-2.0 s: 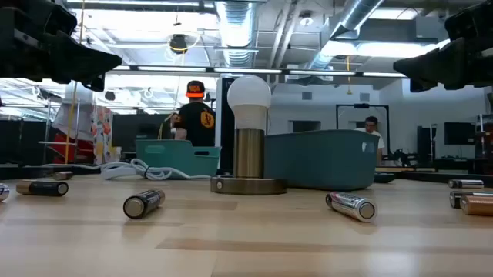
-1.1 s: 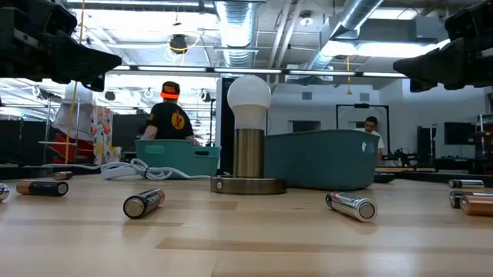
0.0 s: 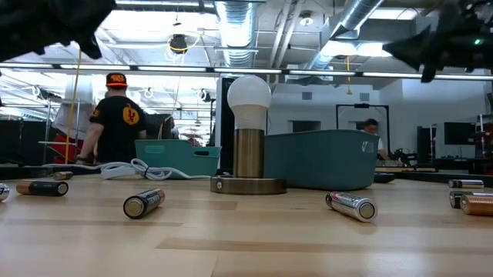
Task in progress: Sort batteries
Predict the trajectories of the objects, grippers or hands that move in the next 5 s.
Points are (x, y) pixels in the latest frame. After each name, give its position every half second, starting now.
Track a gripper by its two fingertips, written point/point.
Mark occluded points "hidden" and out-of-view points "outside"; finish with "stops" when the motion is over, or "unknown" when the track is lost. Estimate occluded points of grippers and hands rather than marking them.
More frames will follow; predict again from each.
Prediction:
robot's left gripper: (116, 4)/(116, 4) (116, 0)/(116, 0) (145, 24)/(145, 24) (168, 25)/(168, 24) (180, 38)/(180, 36) (179, 41)/(178, 34) stops
robot's right gripper: (382, 48)/(382, 50) (383, 41)/(383, 43) (384, 7)/(385, 9) (378, 85)/(379, 87) (429, 140)/(424, 136) (456, 167)/(446, 159) (475, 183)/(461, 173) (483, 190)/(469, 180) (481, 192)/(471, 185) (474, 194)/(469, 190) (471, 194)/(468, 192)

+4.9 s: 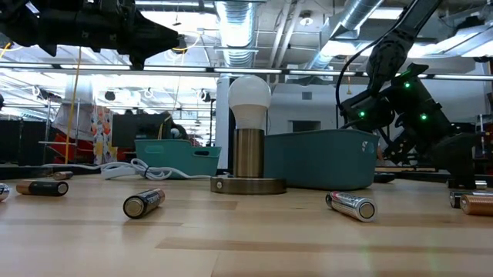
silver and black battery: (467, 184) (467, 184) (441, 182) (438, 182) (439, 182) (426, 158) (379, 133) (332, 107) (299, 82) (283, 69) (246, 70)
robot's right gripper: (471, 194)/(468, 192) (471, 194)/(469, 192) (448, 188)/(446, 186) (446, 186)/(445, 185) (447, 186)/(445, 184) (425, 161)/(425, 161) (360, 133)/(361, 135) (324, 110)/(325, 113) (296, 81)/(297, 84) (285, 62)/(286, 66) (243, 70)/(245, 72)

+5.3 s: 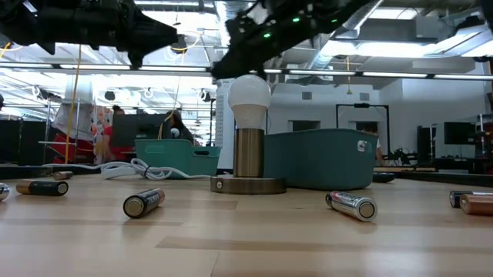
silver and black battery: (215, 75) (180, 100) hidden hidden hidden hidden hidden hidden hidden hidden hidden
robot's left gripper: (177, 37)/(176, 30) (148, 11)/(146, 3) (144, 9)/(141, 1) (134, 7)/outside (135, 37)/(133, 30) (146, 87)/(143, 84) (120, 116)/(109, 114) (71, 138)/(41, 130) (54, 165)/(12, 160) (52, 190)/(11, 192) (53, 197)/(23, 200)
robot's right gripper: (210, 72)/(213, 74) (176, 96)/(180, 98) (162, 116)/(172, 120) (171, 82)/(181, 86) (219, 57)/(222, 59) (288, 33)/(288, 33) (322, 37)/(323, 38) (323, 41)/(323, 42) (323, 43)/(324, 44) stops

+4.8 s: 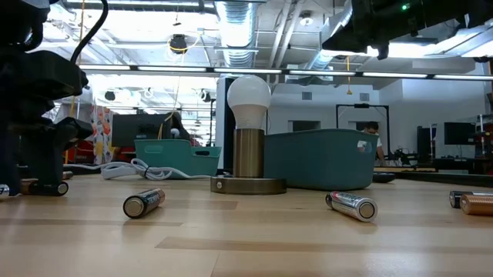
black and copper battery: (42, 189) (52, 188) (60, 187) (85, 157) (124, 119) (174, 75) (223, 52) (277, 78) (283, 102) hidden hidden
robot's left gripper: (58, 195)/(20, 198) (49, 199)/(32, 200) (48, 197)/(40, 198) (73, 174)/(67, 174) (127, 103)/(123, 101) (183, 57)/(182, 53) (223, 57)/(223, 54) (268, 84)/(268, 82) (277, 104)/(278, 100) (277, 89)/(278, 82) (218, 48)/(217, 42)
robot's right gripper: (323, 45)/(324, 45) (323, 45)/(324, 45) (323, 45)/(324, 45) (323, 45)/(324, 45) (323, 45)/(324, 45) (323, 44)/(324, 45) (324, 29)/(325, 30) (334, 4)/(334, 5) (334, 4)/(334, 5) (334, 4)/(334, 5) (333, 10)/(334, 11)

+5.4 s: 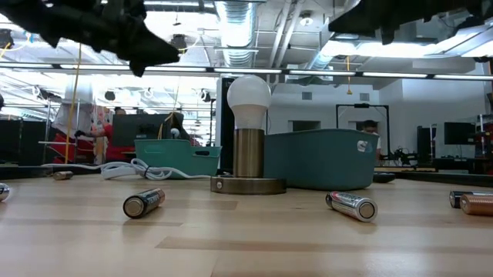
robot's left gripper: (178, 58)/(178, 53) (172, 75)/(171, 70) (170, 76)/(169, 72) (170, 75)/(169, 72) (168, 69)/(164, 66) (176, 56)/(174, 53) (174, 58)/(173, 55) (171, 57)/(168, 52) stops
robot's right gripper: (329, 26)/(330, 27) (295, 38)/(296, 39) (274, 55)/(275, 55) (275, 33)/(276, 34) (279, 10)/(280, 11) (298, 14)/(298, 17) (331, 79)/(334, 105) (339, 135)/(356, 159) (320, 175)/(345, 191) (332, 194)/(358, 208) (344, 211)/(369, 221)

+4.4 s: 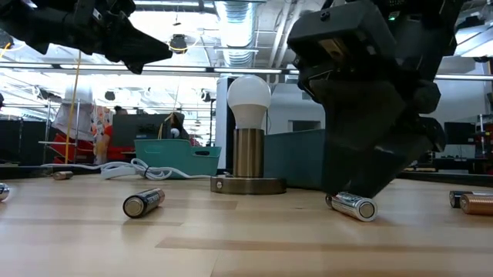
silver and black battery: (351, 206) (351, 206) (351, 206) (357, 205) (361, 203) (363, 202) (357, 201) (336, 198) (324, 196) (317, 183) (311, 155)
robot's right gripper: (330, 194)/(356, 207) (340, 209)/(366, 220) (352, 226)/(376, 231) (349, 238)/(372, 239) (357, 239)/(370, 239) (357, 237)/(366, 236) (339, 229)/(347, 228) (319, 223)/(324, 219) (310, 208)/(314, 204) (301, 193)/(304, 191) (296, 156)/(299, 157)

